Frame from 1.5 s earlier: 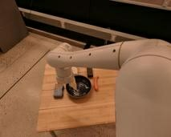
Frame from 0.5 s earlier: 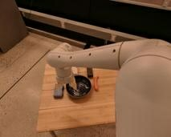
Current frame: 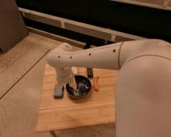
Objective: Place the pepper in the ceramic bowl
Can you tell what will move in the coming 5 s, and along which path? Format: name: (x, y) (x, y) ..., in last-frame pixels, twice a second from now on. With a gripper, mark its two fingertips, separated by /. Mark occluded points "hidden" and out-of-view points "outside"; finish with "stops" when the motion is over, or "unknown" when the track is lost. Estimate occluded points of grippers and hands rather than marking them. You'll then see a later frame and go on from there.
robot's right gripper: (59, 90)/(76, 88) (57, 85)/(74, 84) (56, 84)/(72, 83) (57, 81)/(73, 79) (60, 81)/(76, 79) (65, 81)/(81, 79) (81, 82)/(97, 81) (83, 81)/(99, 81) (99, 74)/(114, 78) (100, 72)/(115, 76) (98, 79)/(112, 79)

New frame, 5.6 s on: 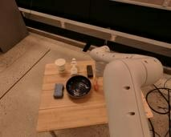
orange-red pepper: (96, 83) (96, 83) (96, 83) (96, 83) (96, 83) (97, 81) (97, 77) (94, 73) (86, 77) (82, 79) (75, 83)
robot's right gripper: (94, 83)/(107, 82) (93, 79)/(105, 77) (91, 82)/(103, 78) (94, 84)/(106, 81) (93, 86)/(104, 82) (96, 86)/(98, 85) (96, 77)/(97, 77) (93, 73)/(94, 73) (86, 78)/(87, 78) (77, 81)/(78, 81) (75, 85)/(76, 84)

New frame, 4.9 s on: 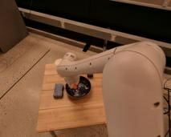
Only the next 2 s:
orange-red pepper: (74, 83) (77, 84) (78, 85) (77, 85) (76, 87)
robot's right gripper: (74, 85)/(75, 84) (78, 86)/(79, 85) (75, 89)/(80, 85) (71, 91)/(82, 82) (70, 91)/(81, 81)

